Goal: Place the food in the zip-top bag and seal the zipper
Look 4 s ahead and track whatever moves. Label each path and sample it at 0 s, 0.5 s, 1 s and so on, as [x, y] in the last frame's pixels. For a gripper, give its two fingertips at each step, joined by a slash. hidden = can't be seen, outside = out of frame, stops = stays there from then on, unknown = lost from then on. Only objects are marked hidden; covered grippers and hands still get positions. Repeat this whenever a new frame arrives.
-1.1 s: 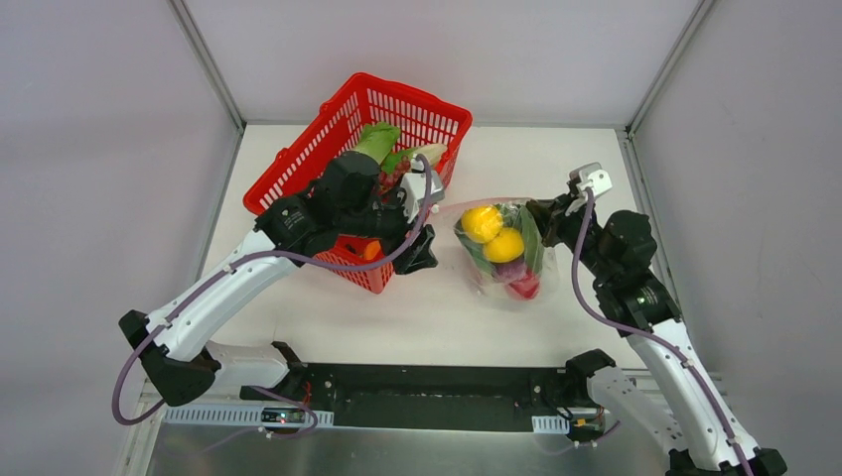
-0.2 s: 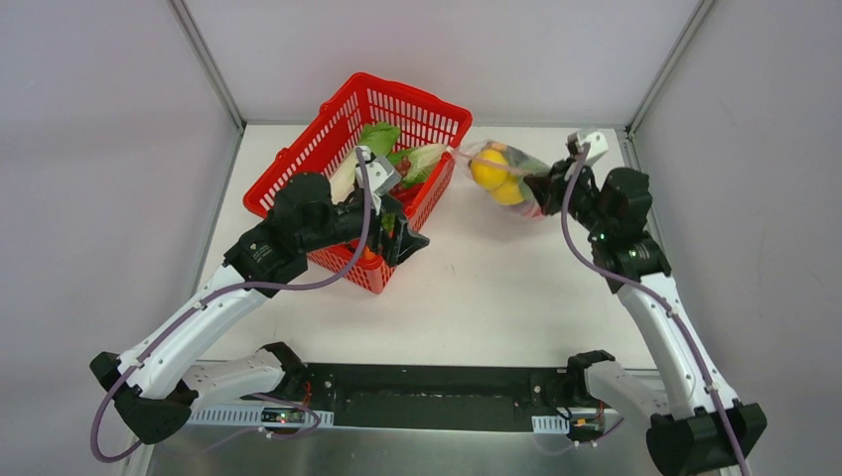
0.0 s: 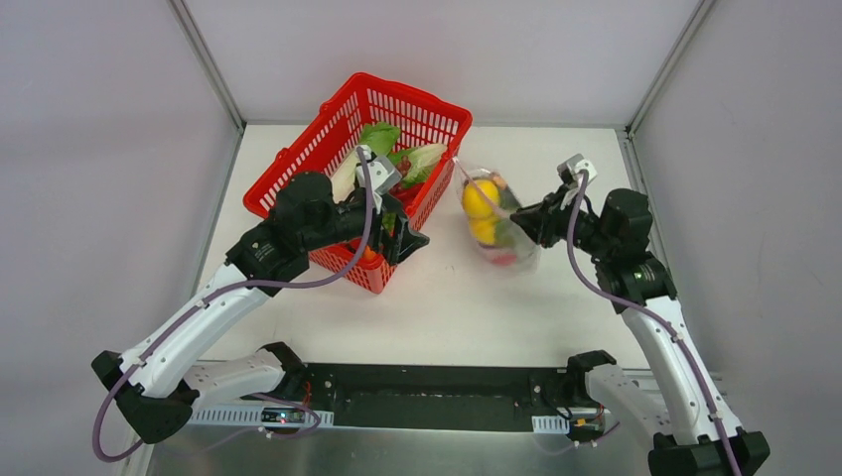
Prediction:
clear zip-top bag of food: [495, 216] [472, 259] [463, 277] [467, 280] [479, 287] [479, 282] stops
robot's left gripper: [402, 203]/[429, 236] [404, 204]/[430, 237] [402, 204]/[428, 237] [400, 204]/[427, 237] [382, 202]/[414, 231] [285, 195]/[330, 194] [231, 217]/[271, 196] [262, 218]/[304, 206] [252, 217]/[295, 203]
robot's right gripper: [511, 215]/[516, 212] [500, 231]/[515, 214] [450, 240]/[462, 237] [442, 237]/[460, 231] [462, 259]/[479, 245] [519, 202]/[556, 206] [552, 197]/[584, 215] [537, 192]/[569, 205] [539, 192]/[570, 207]

